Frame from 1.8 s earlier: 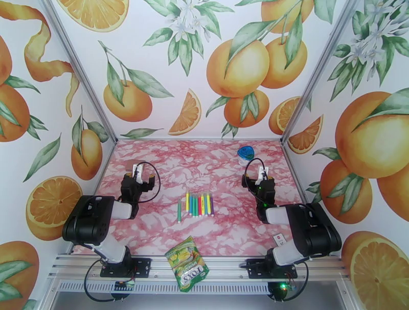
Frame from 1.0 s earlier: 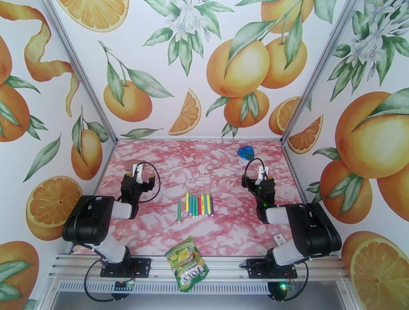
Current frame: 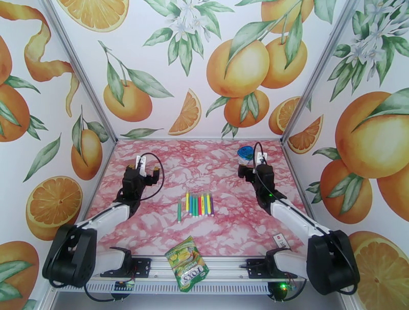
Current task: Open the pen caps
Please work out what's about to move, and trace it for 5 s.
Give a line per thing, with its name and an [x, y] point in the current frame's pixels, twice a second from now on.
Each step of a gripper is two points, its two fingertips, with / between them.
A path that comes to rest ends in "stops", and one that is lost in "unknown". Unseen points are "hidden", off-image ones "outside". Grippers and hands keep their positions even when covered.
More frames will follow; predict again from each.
purple pen: [212, 204] [212, 204] [212, 204] [212, 204] [212, 204] [213, 204] [214, 204] [214, 200] [213, 193] [208, 189] [202, 184]
clear cap of purple pen: [210, 195] [210, 195] hidden hidden hidden hidden hidden hidden [210, 182] [204, 178] [197, 173]
left gripper: [131, 166]/[157, 167] [144, 167]/[166, 172] [152, 170]/[172, 175] [153, 169]/[173, 175] [153, 169]/[173, 175] [153, 168]/[172, 174] [152, 168]/[171, 173] [156, 166]/[174, 170] [164, 163]/[180, 166] [175, 162]/[185, 167] [185, 162]/[191, 167]
right gripper: [240, 166]/[263, 166] [219, 186]/[234, 179] [210, 200]/[219, 194] [208, 205]/[214, 202] [210, 206]/[215, 203] [211, 206]/[217, 205] [212, 205]/[216, 204] [212, 201]/[216, 200] [212, 195]/[215, 194] [206, 190]/[209, 189] [200, 185]/[203, 184]

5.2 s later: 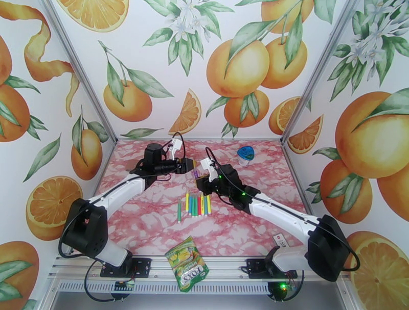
purple pen: [199, 182] [197, 181] [197, 181] [197, 181] [199, 179] [204, 178] [217, 178] [230, 178] [242, 181] [248, 185] [249, 187]
clear cap of purple pen: [195, 172] [192, 170] [192, 170] [192, 169] [192, 166] [191, 163] hidden hidden hidden hidden hidden
left gripper: [189, 162]/[193, 168] [191, 163]/[194, 168] [192, 166]/[193, 168] [192, 166]/[194, 168] [192, 164]/[194, 166] [187, 163]/[189, 165] [174, 166]/[176, 168] [162, 170]/[163, 172] [155, 177]/[157, 179] [152, 184]/[154, 185] [151, 186]/[154, 187]
right gripper: [198, 183]/[201, 182] [196, 182]/[198, 181] [195, 182]/[198, 181] [195, 182]/[198, 181] [196, 181]/[200, 180] [203, 181]/[206, 179] [216, 181]/[219, 180] [229, 181]/[232, 180] [240, 184]/[243, 183] [246, 187]/[249, 187] [247, 188]/[251, 188]

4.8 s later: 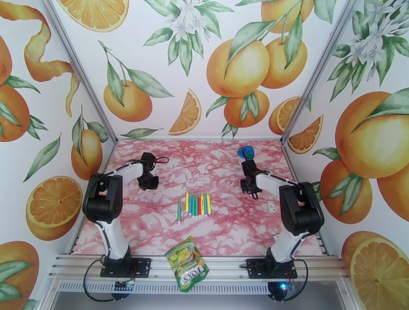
left gripper: [151, 186]/[153, 187] [151, 186]/[154, 187] [150, 185]/[157, 187] [149, 182]/[158, 185] [158, 171]/[164, 176] [164, 168]/[169, 173] stops
right gripper: [247, 188]/[251, 188] [248, 189]/[251, 188] [247, 189]/[253, 189] [244, 186]/[252, 185] [225, 187]/[233, 183] [211, 198]/[217, 194] [206, 204]/[212, 201] [207, 205]/[213, 202] [209, 204]/[214, 202] [211, 203]/[214, 201] [213, 202]/[216, 200]

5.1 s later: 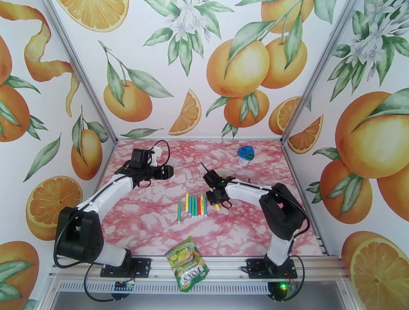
yellow pen: [215, 201] [206, 191] [199, 186] [197, 184] [197, 184] [197, 184] [197, 183] [197, 182] [198, 181] [200, 184] [202, 186]
clear cap of yellow pen: hidden [202, 181] [195, 174] [194, 172] [194, 172] [194, 172] [194, 172] [194, 170] [193, 165] hidden hidden
left gripper: [167, 168]/[173, 174] [178, 166]/[183, 172] [189, 166]/[192, 172] [193, 166]/[196, 172] [194, 169]/[196, 172] [194, 170]/[195, 172] [194, 169]/[195, 171] [194, 168]/[195, 170] [194, 163]/[196, 165] [188, 159]/[189, 161] [182, 155]/[183, 157]
right gripper: [213, 202]/[216, 200] [204, 191]/[207, 190] [198, 187]/[201, 186] [196, 185]/[199, 184] [196, 185]/[199, 184] [196, 185]/[199, 184] [196, 184]/[199, 183] [196, 184]/[199, 182] [196, 182]/[199, 181] [198, 185]/[201, 184] [200, 188]/[204, 187]

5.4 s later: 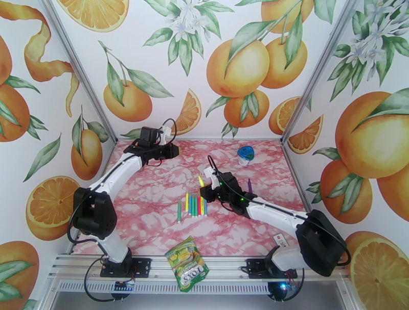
yellow pen: [204, 188] [218, 185] [231, 182] [239, 184] [242, 187] [244, 188] stops
left gripper: [177, 151]/[178, 153] [170, 165]/[171, 166] [164, 177]/[165, 178] [161, 183]/[163, 184] [159, 187]/[161, 188] [157, 191]/[159, 191] [157, 192]/[159, 192] [157, 192]/[158, 193] [153, 191]/[162, 193] [155, 186]/[164, 189] [166, 176]/[172, 181]
right gripper: [202, 190]/[205, 189] [217, 187]/[220, 186] [230, 184]/[233, 183] [237, 186]/[240, 186] [240, 188]/[243, 188] [242, 190]/[246, 189] [243, 190]/[246, 190] [243, 191]/[247, 190] [242, 191]/[249, 190] [237, 185]/[245, 184] [215, 193]/[222, 189]

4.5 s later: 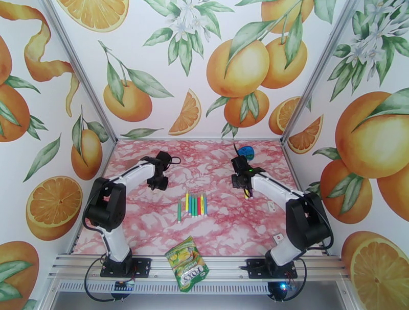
blue pen: [206, 204] [206, 204] [206, 204] [206, 204] [208, 204] [210, 203] [211, 203] [212, 199] [210, 193] [204, 187] [200, 185]
left gripper: [155, 186]/[164, 189] [166, 176]/[172, 181] [168, 171]/[173, 176] [169, 167]/[174, 172] [168, 167]/[173, 173] [167, 168]/[172, 174] [166, 168]/[172, 174] [169, 168]/[174, 173] [176, 167]/[180, 173] [187, 167]/[190, 173] [194, 169]/[196, 174]
right gripper: [237, 185]/[245, 184] [215, 193]/[222, 189] [208, 197]/[215, 194] [204, 203]/[210, 200] [205, 204]/[211, 201] [207, 204]/[213, 202] [209, 204]/[213, 203] [211, 200]/[214, 199] [209, 193]/[212, 192] [202, 187]/[205, 186] [199, 185]/[201, 183]

